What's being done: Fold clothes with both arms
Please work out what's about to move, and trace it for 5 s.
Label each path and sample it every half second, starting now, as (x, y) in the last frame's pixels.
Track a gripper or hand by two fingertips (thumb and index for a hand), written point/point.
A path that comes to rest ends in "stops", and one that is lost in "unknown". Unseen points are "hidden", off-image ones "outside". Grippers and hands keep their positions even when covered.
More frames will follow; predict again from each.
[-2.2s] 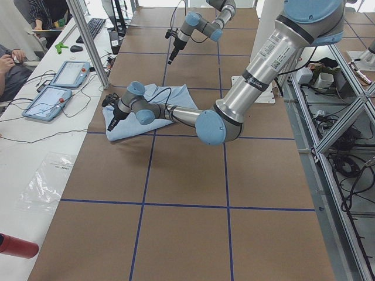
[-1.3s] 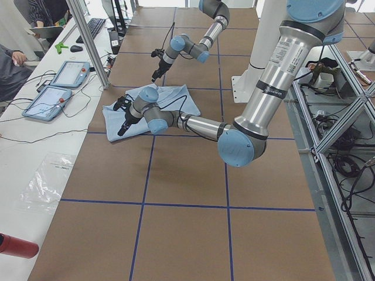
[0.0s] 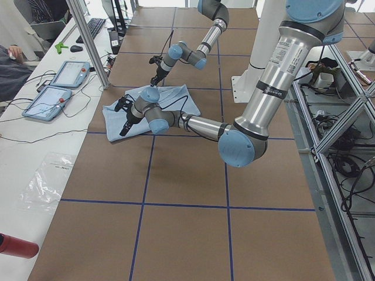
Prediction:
light blue shirt: (149, 112) (152, 108) (156, 104) (160, 97) (163, 92) stops
human hand: (13, 53)/(17, 58) (13, 53)/(17, 58) (13, 53)/(17, 58) (13, 53)/(17, 58) (13, 53)/(17, 58) (12, 53)/(16, 58) (11, 53)/(15, 58) (10, 53)/(13, 57) (8, 53)/(12, 56) (8, 51)/(12, 55) (7, 43)/(11, 46)
robot's left gripper: (122, 135)/(128, 123) (123, 134)/(130, 123) (125, 134)/(132, 122) (126, 135)/(133, 123) (128, 135)/(135, 124) stops
robot's right gripper: (151, 87)/(155, 85) (153, 86)/(153, 86) (159, 78)/(160, 78) (171, 68)/(171, 68) (173, 67)/(174, 66) (175, 71)/(178, 66) (188, 80)/(188, 72) (195, 83)/(193, 76) (195, 82)/(194, 80) (194, 81)/(194, 81) (191, 76)/(191, 76)

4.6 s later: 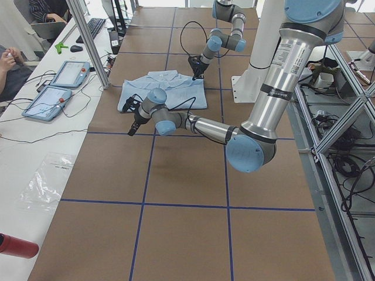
human hand: (8, 51)/(12, 55) (7, 41)/(10, 44) (5, 32)/(8, 32) (4, 23)/(6, 22) outside outside outside outside outside outside outside
robot's left gripper: (130, 134)/(137, 123) (130, 134)/(137, 123) (130, 134)/(137, 123) (130, 134)/(137, 123) (130, 134)/(137, 123) (130, 134)/(137, 123) (130, 134)/(137, 123) (130, 134)/(137, 123) (132, 132)/(139, 120) (151, 111)/(156, 98) (181, 99)/(182, 86)
robot's right gripper: (193, 80)/(193, 80) (192, 75)/(192, 75) (194, 71)/(194, 71) (192, 73)/(192, 68) (181, 83)/(181, 74) (176, 84)/(176, 75) (171, 80)/(171, 70) (166, 72)/(165, 62) (164, 62)/(164, 52) (167, 56)/(167, 49) (169, 55)/(169, 50)

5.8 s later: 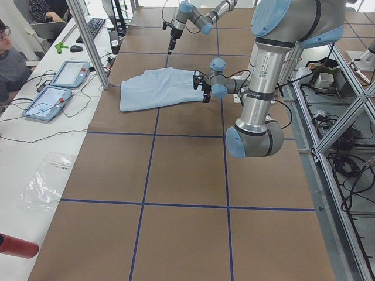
human hand: outside outside (37, 62)/(42, 62) (61, 56)/(65, 54) (78, 52)/(82, 48) (78, 52)/(82, 49) (78, 53)/(82, 49) (75, 52)/(79, 48) (73, 52)/(77, 47) outside outside
robot's right gripper: (169, 55)/(169, 50) (169, 55)/(170, 51) (169, 55)/(170, 51) (169, 56)/(170, 51) (169, 56)/(170, 51) (169, 56)/(170, 51) (170, 57)/(171, 53) (181, 66)/(186, 63) (195, 74)/(201, 70) (197, 77)/(204, 74) (196, 78)/(202, 75)

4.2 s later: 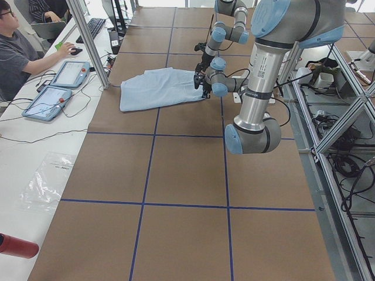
light blue shirt: (163, 89) (163, 89) (163, 89) (163, 89) (163, 89) (163, 89) (162, 88) (167, 89) (172, 89) (176, 89) (173, 90)
robot's left gripper: (203, 97)/(203, 97) (203, 97)/(203, 97) (203, 97)/(203, 97) (203, 97)/(203, 97) (203, 96)/(203, 96) (203, 96)/(203, 96) (205, 87)/(205, 87) (214, 73)/(214, 73) (215, 73)/(215, 73) (194, 74)/(194, 74) (170, 81)/(170, 81)
robot's right gripper: (197, 76)/(203, 72) (197, 77)/(203, 74) (196, 78)/(202, 75) (194, 79)/(200, 76) (194, 79)/(198, 77) (195, 78)/(195, 78) (196, 73)/(196, 73) (211, 61)/(211, 61) (204, 61)/(205, 61) (187, 61)/(187, 61) (170, 70)/(170, 70)

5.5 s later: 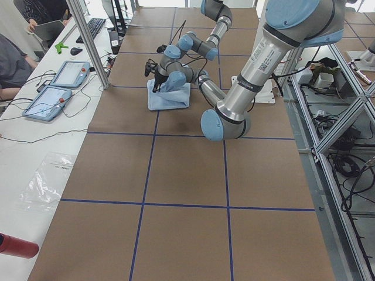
light blue shirt: (170, 91) (169, 91) (167, 90) (167, 90) (167, 90) (167, 90) (167, 90) (166, 91) (163, 92) (161, 93) (161, 93)
robot's left gripper: (154, 92)/(154, 92) (149, 100)/(149, 100) (148, 103)/(149, 99) (150, 103)/(153, 93) (152, 104)/(155, 94) (152, 103)/(155, 95) (152, 102)/(154, 97) (153, 98)/(153, 98) (151, 99)/(151, 99) (144, 102)/(144, 102) (142, 106)/(145, 100)
robot's right gripper: (157, 77)/(157, 77) (153, 80)/(153, 80) (147, 80)/(150, 79) (145, 75)/(152, 71) (148, 73)/(154, 68) stops

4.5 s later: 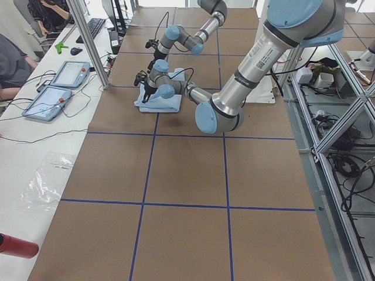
robot's left gripper: (144, 102)/(144, 102) (142, 105)/(144, 100) (144, 108)/(147, 98) (145, 105)/(146, 103) (147, 107)/(147, 107) (148, 109)/(148, 109) (147, 111)/(149, 105) (146, 112)/(153, 102) (153, 123)/(164, 114) (156, 155)/(169, 143) (165, 189)/(175, 173)
robot's right gripper: (148, 73)/(154, 68) (149, 73)/(154, 68) (148, 73)/(154, 68) (149, 73)/(154, 68) (149, 73)/(154, 68) (149, 73)/(155, 68) (149, 74)/(155, 69) (149, 71)/(154, 66) (160, 48)/(162, 42) (176, 25)/(175, 19) (190, 10)/(188, 4)

